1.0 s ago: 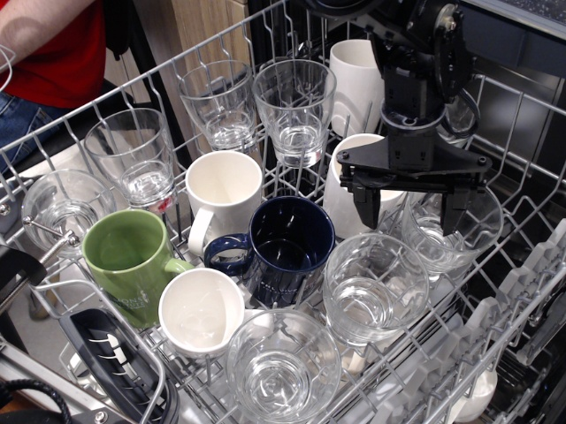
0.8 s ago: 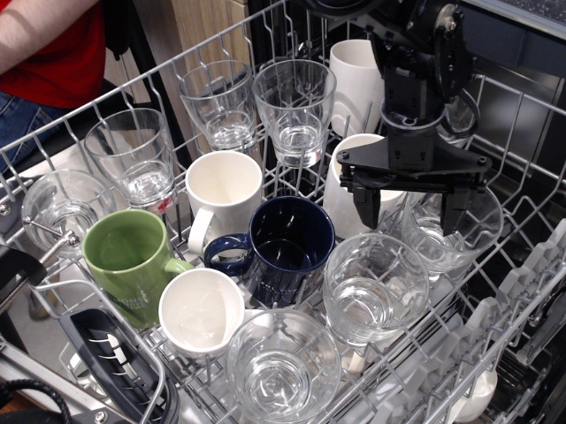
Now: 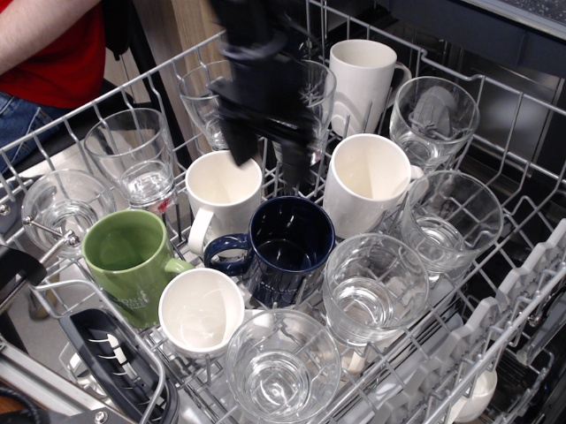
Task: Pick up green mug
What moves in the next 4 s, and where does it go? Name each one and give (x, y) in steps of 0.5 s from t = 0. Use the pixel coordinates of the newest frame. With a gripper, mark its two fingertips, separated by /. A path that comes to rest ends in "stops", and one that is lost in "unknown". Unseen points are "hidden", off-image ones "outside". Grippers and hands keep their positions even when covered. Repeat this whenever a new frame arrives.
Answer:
green mug: (134, 267) (134, 267) (134, 267) (134, 267) (134, 267) (134, 268) (134, 269) (151, 259) (159, 224)
black robot gripper: (241, 164)/(296, 185) (177, 164)/(200, 180) (135, 155)/(139, 174) (142, 174)/(137, 197) (141, 200)/(134, 226) (142, 217)/(136, 237) (142, 234)/(139, 245) (153, 216)/(150, 226) (156, 176)/(153, 185)

